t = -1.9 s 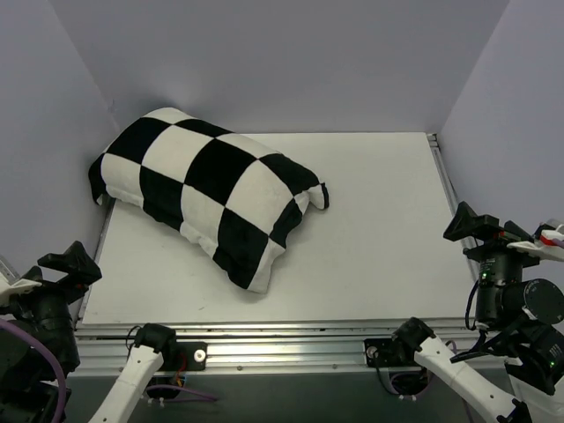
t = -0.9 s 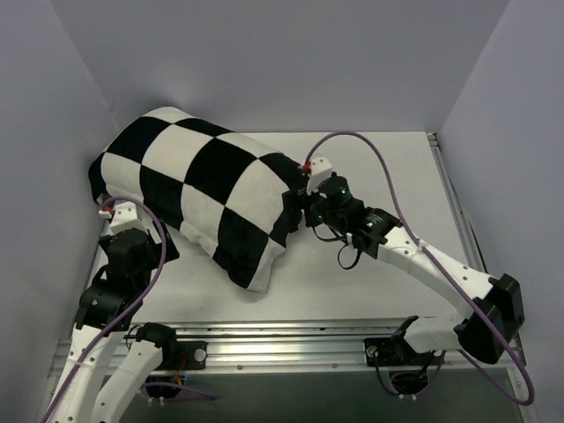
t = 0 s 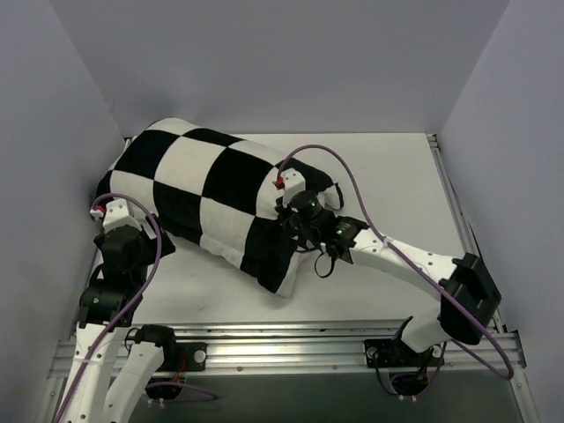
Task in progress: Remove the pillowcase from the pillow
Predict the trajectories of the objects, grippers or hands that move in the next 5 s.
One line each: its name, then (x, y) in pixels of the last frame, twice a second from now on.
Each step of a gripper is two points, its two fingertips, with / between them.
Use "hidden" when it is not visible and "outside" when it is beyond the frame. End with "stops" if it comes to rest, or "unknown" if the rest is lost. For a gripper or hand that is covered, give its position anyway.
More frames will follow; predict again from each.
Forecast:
black and white checkered pillowcase: (221, 197) (247, 224) (247, 224) (249, 225) (269, 237) (273, 240) (273, 240) (273, 240) (275, 235) (237, 234) (205, 228)
robot's left gripper: (134, 244)/(165, 232) (135, 244)/(166, 232) (135, 244)/(166, 232) (134, 244)/(165, 231) (148, 244)/(177, 232) (202, 254)/(218, 241) (220, 250)/(233, 238) (226, 248)/(239, 236) (237, 231)/(238, 230) (204, 214)/(204, 214) (188, 179)/(188, 179)
robot's right gripper: (279, 217)/(280, 217) (289, 266)/(309, 248) (246, 207)/(271, 182) (263, 198)/(264, 197) (294, 215)/(296, 215) (277, 215)/(300, 214) (269, 217)/(300, 212) (272, 222)/(301, 215) (275, 223)/(304, 215) (290, 222)/(321, 214) (316, 206)/(351, 202)

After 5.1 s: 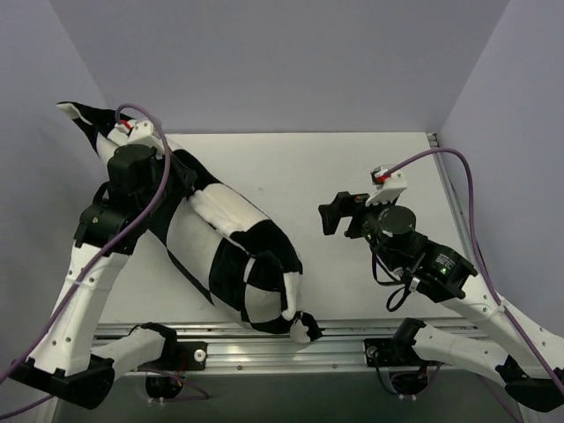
black and white checkered pillowcase: (199, 226) (232, 214) (248, 210) (245, 205) (241, 199) stops
robot's left gripper: (194, 173)/(194, 173) (234, 151)/(244, 149) (219, 134)/(247, 130) (232, 192)/(260, 199) (276, 226)/(301, 249) (276, 215)/(302, 235) (270, 208)/(297, 226) (281, 210)/(307, 229) (266, 198)/(293, 212) (255, 194)/(266, 198) (260, 200)/(260, 200)
robot's right gripper: (319, 207)/(354, 202) (323, 212)/(359, 208) (322, 213)/(357, 209) (318, 221)/(347, 220) (319, 220)/(346, 221) (322, 223)/(347, 226) (324, 226)/(344, 232) (323, 227)/(343, 233) (324, 228)/(345, 234) (325, 231)/(345, 238) (320, 218)/(342, 222)

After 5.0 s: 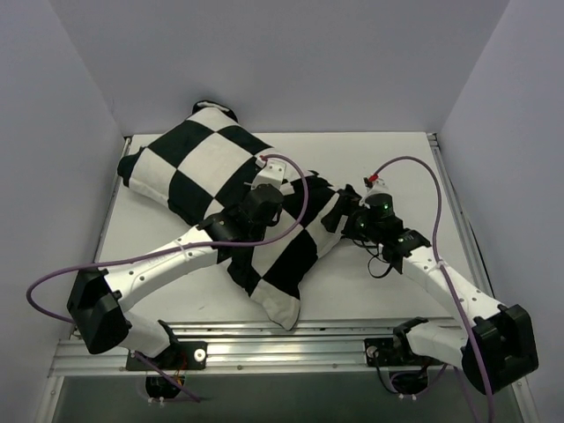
black and white checkered pillowcase: (237, 199) (236, 199) (234, 200) (236, 204) (236, 204) (236, 204) (237, 205) (229, 206) stops
white pillow: (235, 197) (235, 197) (234, 198) (236, 203) (236, 203) (236, 203) (237, 203) (229, 204) stops
robot's left gripper: (261, 200)/(261, 200) (257, 203)/(257, 203) (249, 206)/(249, 206) (248, 208)/(248, 208) (248, 209)/(248, 209) (249, 211)/(249, 211) (248, 215)/(248, 215) (266, 205)/(286, 215) (296, 203)/(315, 211) (286, 207)/(315, 212) (291, 214)/(291, 214)
robot's right gripper: (322, 220)/(345, 226) (283, 206)/(307, 208) (308, 219)/(309, 219) (343, 235)/(344, 235) (317, 187)/(341, 193) (326, 204)/(341, 209) (335, 226)/(336, 227) (316, 219)/(317, 219) (312, 220)/(313, 220) (314, 220)/(315, 220) (311, 223)/(312, 223)

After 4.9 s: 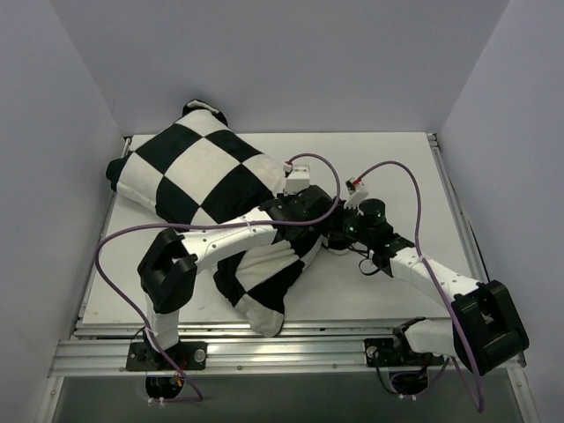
black and white checkered pillowcase: (226, 206) (224, 206) (223, 207) (222, 207) (221, 207) (220, 207) (219, 207) (218, 205) (216, 206) (206, 205) (207, 207)
white pillow: (226, 204) (224, 204) (224, 204) (224, 204) (223, 204) (222, 204) (221, 204) (220, 203) (218, 203) (209, 200) (210, 203)
robot's left gripper: (291, 214)/(292, 214) (279, 211)/(279, 211) (260, 213)/(260, 213) (285, 193)/(285, 193) (283, 193)/(283, 193) (282, 195)/(282, 195) (281, 196)/(281, 196) (277, 195)/(277, 195) (269, 187)/(269, 187) (257, 170)/(257, 170) (258, 185)/(283, 191)
robot's right gripper: (311, 223)/(312, 223) (325, 220)/(326, 221) (326, 227)/(327, 228) (322, 227)/(329, 228) (282, 246)/(298, 231) (259, 262)/(272, 241) (252, 257)/(265, 233) (251, 277)/(258, 259) (256, 296)/(257, 294) (273, 280)/(274, 278) (284, 275)/(285, 274)

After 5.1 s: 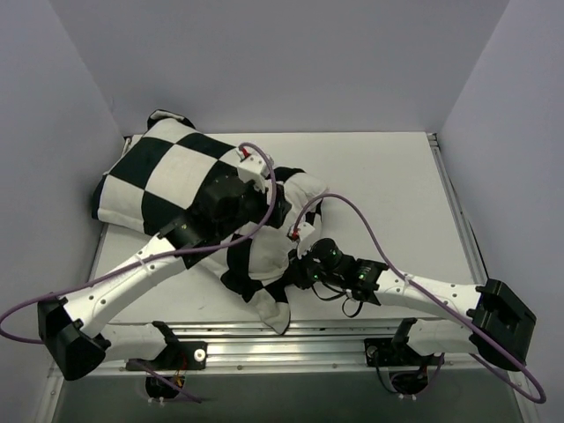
black and white checkered pillowcase: (207, 207) (206, 206) (207, 207) (206, 205) (201, 199) (199, 196) (198, 196) (199, 205) (201, 216) (204, 210) (212, 195)
white pillow: (211, 204) (211, 204) (211, 204) (211, 201) (209, 193) (208, 189) (209, 189) (210, 202) (208, 218) (211, 211) (220, 195)
robot's left gripper: (264, 193)/(289, 203) (268, 229)/(293, 246) (272, 233)/(287, 240) (274, 228)/(274, 228) (270, 201)/(270, 201) (262, 190)/(262, 190) (253, 179)/(253, 179) (263, 207)/(263, 207) (244, 211)/(267, 213) (224, 228)/(249, 225) (250, 196)/(274, 195)
robot's right gripper: (284, 275)/(285, 274) (288, 271)/(289, 270) (292, 270)/(294, 270) (293, 268)/(294, 267) (288, 264)/(290, 263) (292, 254)/(293, 253) (290, 250)/(291, 250) (292, 239)/(295, 238) (299, 232)/(320, 227) (273, 256)/(296, 250) (280, 242)/(306, 242)

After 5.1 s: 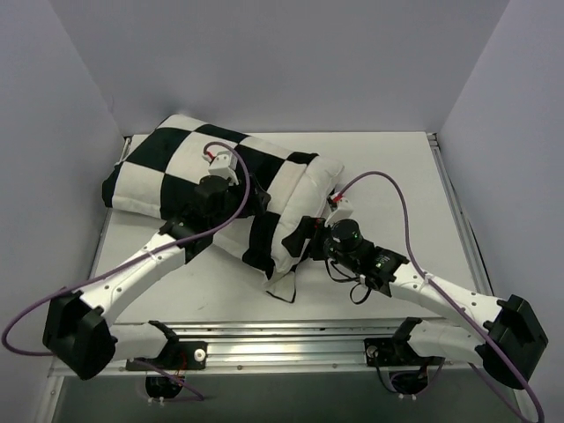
black and white checkered pillowcase: (214, 190) (214, 190) (213, 190) (213, 190) (224, 187) (241, 181) (241, 181) (255, 179) (304, 183) (335, 186) (332, 182)
white pillow: (222, 190) (222, 190) (222, 190) (222, 190) (239, 189) (261, 193) (251, 204) (256, 203) (286, 198) (306, 190) (303, 184)
robot's left gripper: (246, 197)/(270, 196) (231, 243)/(254, 242) (244, 264)/(266, 262) (245, 273)/(265, 269) (248, 249)/(248, 249) (217, 242)/(217, 242) (189, 251)/(212, 235) (206, 235)/(232, 224) (224, 200)/(250, 192) (200, 173)/(228, 163) (222, 238)/(246, 232)
robot's right gripper: (283, 241)/(309, 241) (271, 246)/(296, 245) (278, 243)/(279, 243) (277, 242)/(279, 242) (287, 236)/(290, 235) (330, 219)/(331, 218) (312, 221)/(338, 212) (295, 238)/(305, 233) (278, 259)/(280, 257) (258, 225)/(263, 223) (248, 202)/(272, 192)

